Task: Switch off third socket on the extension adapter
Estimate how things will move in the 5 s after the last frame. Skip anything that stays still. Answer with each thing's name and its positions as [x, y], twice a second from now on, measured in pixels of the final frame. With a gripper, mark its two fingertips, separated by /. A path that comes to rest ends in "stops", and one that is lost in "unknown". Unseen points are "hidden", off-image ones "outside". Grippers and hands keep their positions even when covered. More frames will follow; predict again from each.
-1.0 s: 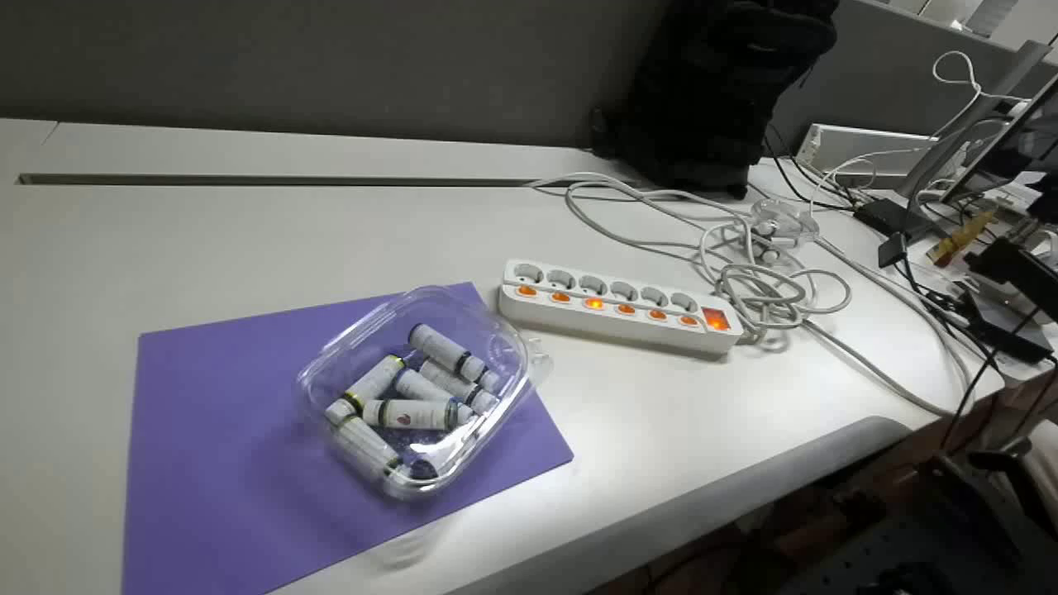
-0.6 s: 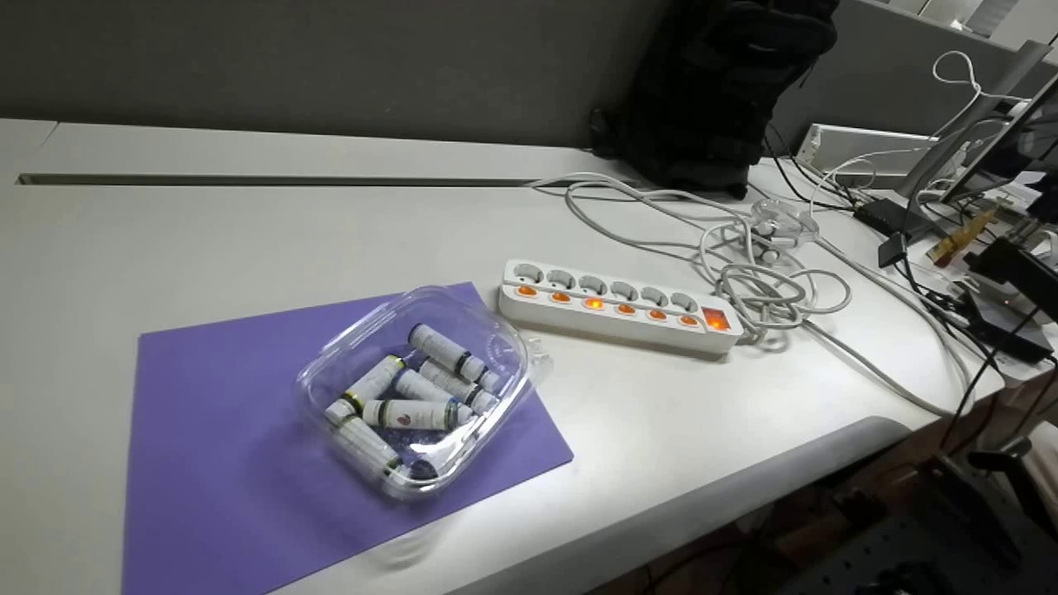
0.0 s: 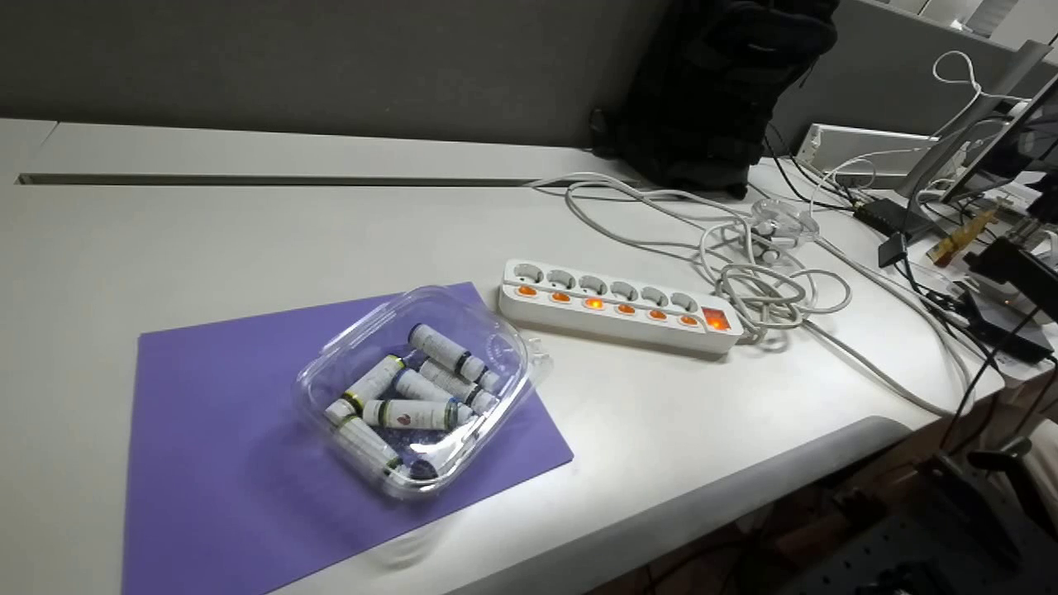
robot gripper: outside outside [605, 3]/[681, 17] [656, 101]/[681, 113] [691, 144]/[701, 148] [670, 186]/[679, 190] [641, 230]/[649, 234] [622, 259]/[630, 264] [614, 271]/[623, 276] [608, 284]/[616, 289] [603, 296]/[611, 301]

